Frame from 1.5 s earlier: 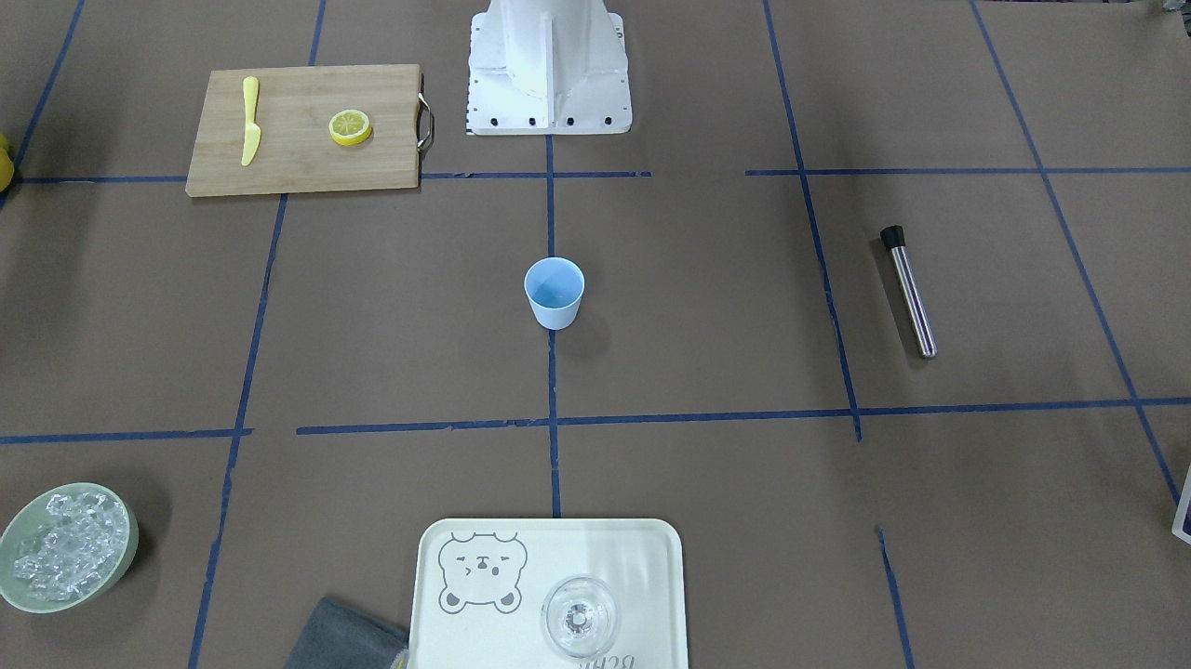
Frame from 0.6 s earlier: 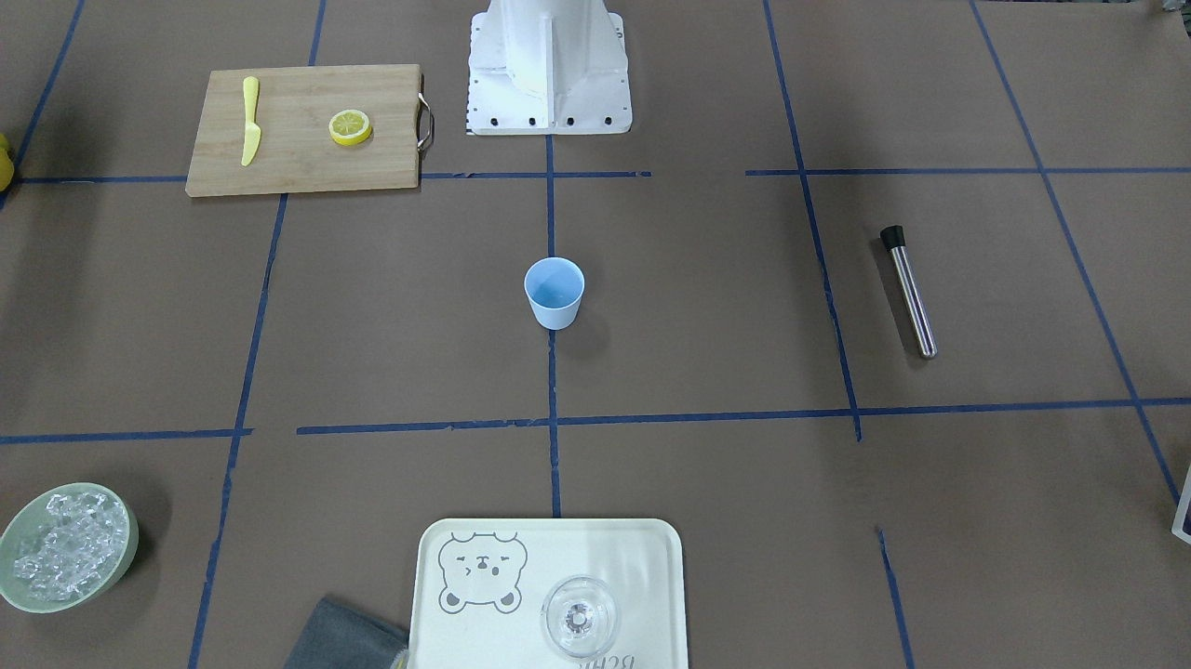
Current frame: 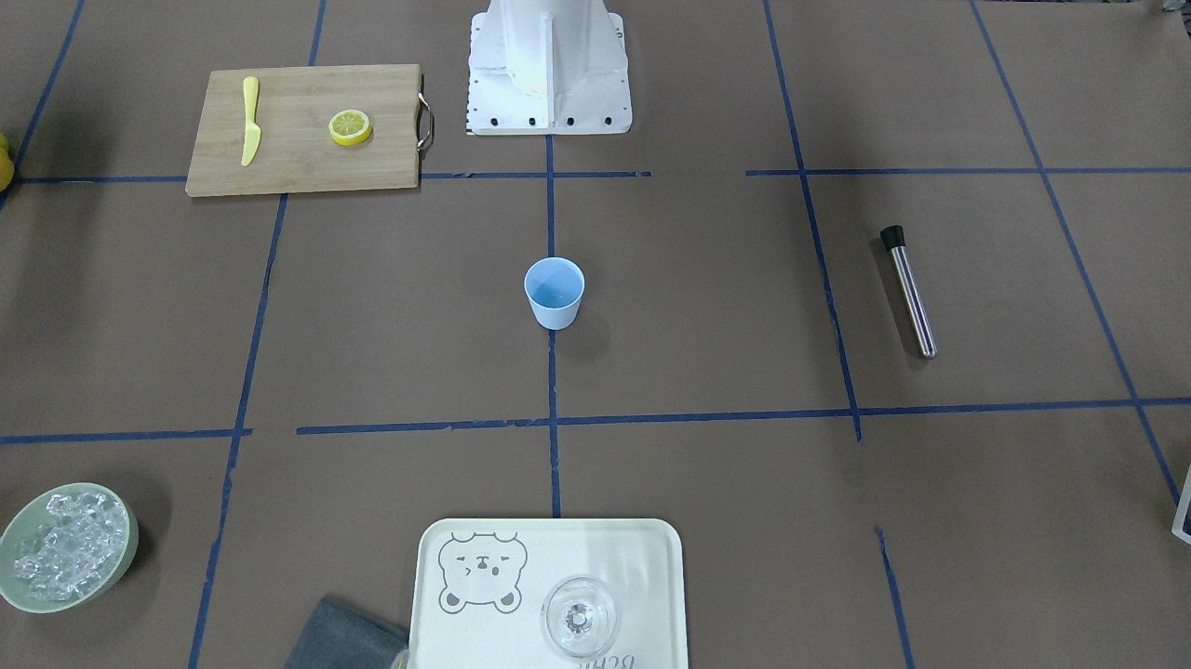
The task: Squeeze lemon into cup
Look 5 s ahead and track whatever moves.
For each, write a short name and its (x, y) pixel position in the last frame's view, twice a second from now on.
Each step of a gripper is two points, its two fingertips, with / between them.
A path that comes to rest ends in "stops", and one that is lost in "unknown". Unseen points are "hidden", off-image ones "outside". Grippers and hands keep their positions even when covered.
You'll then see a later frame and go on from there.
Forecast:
robot's right gripper: outside outside (152, 169)/(78, 205) (274, 129)/(201, 147) (351, 113)/(286, 121) (373, 118)/(313, 126) (378, 119)/(320, 129) stops

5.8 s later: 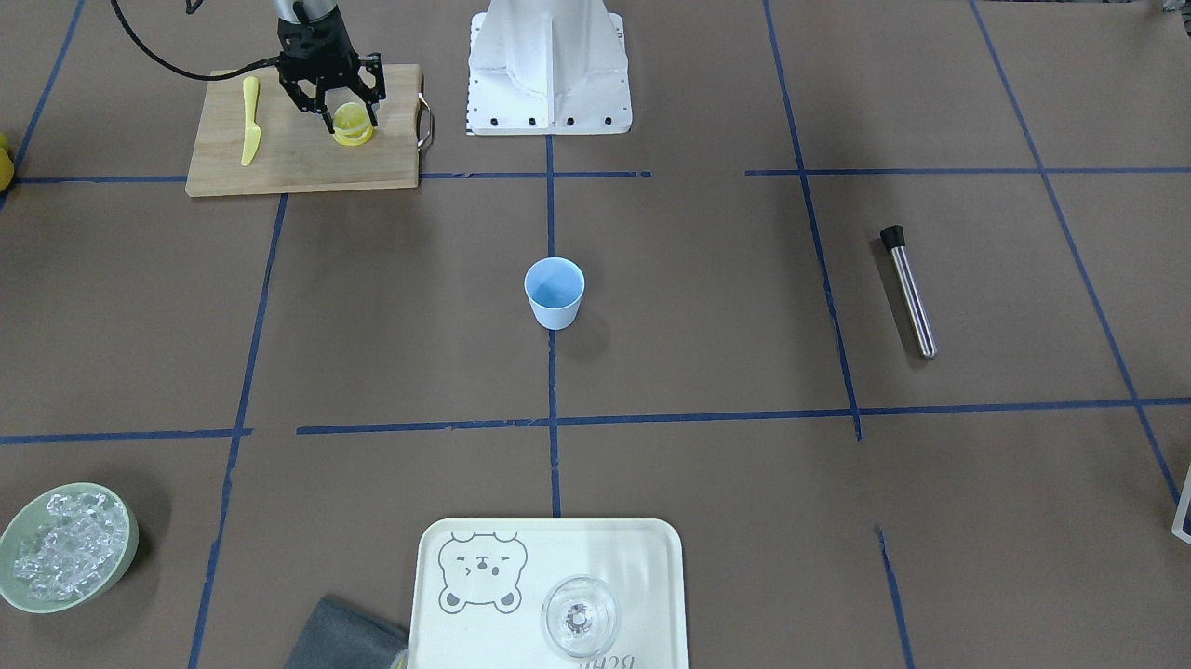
yellow lemon slice: (350, 117) (345, 114) (358, 117) (404, 133) (449, 154) (494, 202) (539, 251) (554, 277) (553, 292) stops
robot's right gripper: (372, 124)/(334, 131) (370, 120)/(334, 126) (367, 127)/(351, 128) (417, 124)/(406, 124) (458, 160)/(447, 160) (523, 219)/(512, 218) (559, 267)/(548, 266) (570, 264)/(534, 262) (586, 251)/(516, 249) (448, 292)/(364, 305) (144, 333)/(39, 353)

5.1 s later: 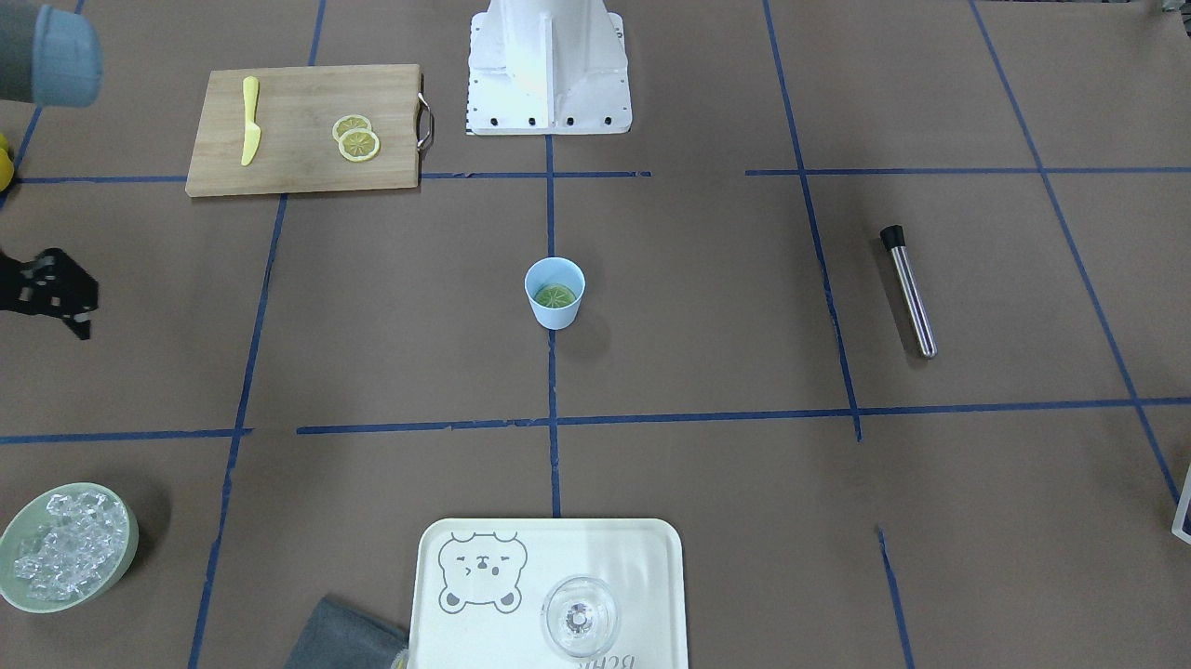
steel muddler with black tip: (908, 290) (908, 290) (908, 290) (908, 290) (908, 290) (906, 289) (904, 287) (886, 299) (842, 330) (768, 299) (683, 280)
robot's left gripper: outside outside/(1133, 313) (1053, 360)/(995, 354) (983, 363)/(942, 362) (945, 351)/(906, 350) (936, 346)/(900, 345) (925, 345)/(907, 345) (920, 354)/(900, 350) (837, 389)/(813, 379) (760, 356)/(735, 341) (657, 283)/(637, 260)
robot's right gripper: (85, 332)/outside outside outside stops

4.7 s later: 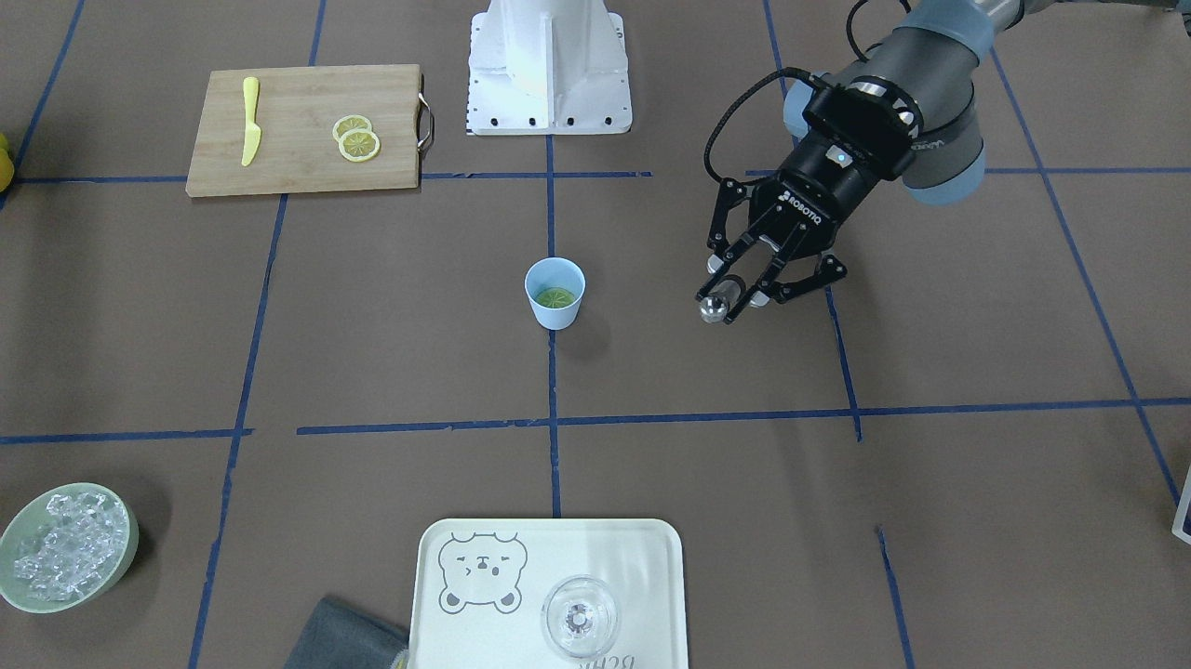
steel muddler with black tip: (741, 288) (649, 275) (563, 263) (556, 273) (548, 283) (541, 271) (576, 276) (624, 287) (685, 296) (778, 299) (870, 302)
robot's left gripper: (724, 326)/(700, 307) (621, 267)/(603, 243) (549, 268)/(532, 247) (532, 274)/(515, 255) (535, 290)/(519, 273) (530, 283)/(514, 266) (522, 245)/(503, 225) (559, 276)/(536, 258) (682, 358)/(659, 345) (820, 394)/(797, 385) (902, 372)/(879, 367)

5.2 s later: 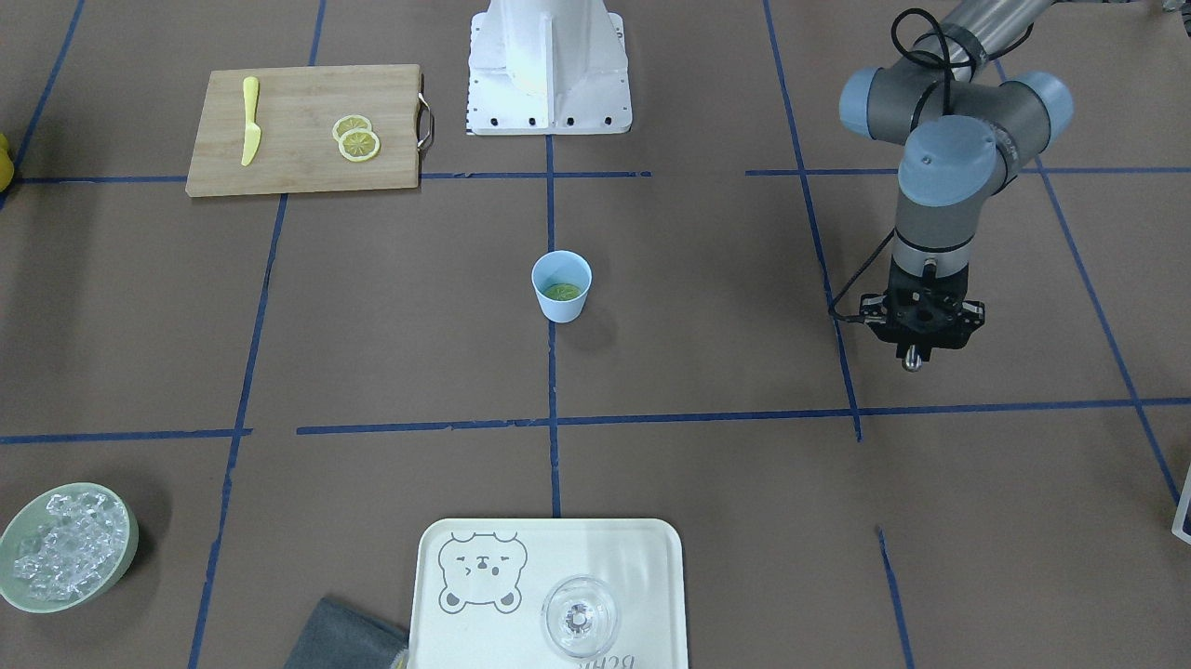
robot's left gripper: (922, 357)/(900, 355) (920, 345)/(900, 345) (927, 351)/(906, 351) (947, 349)/(892, 350) (1033, 357)/(958, 346) outside outside outside stops

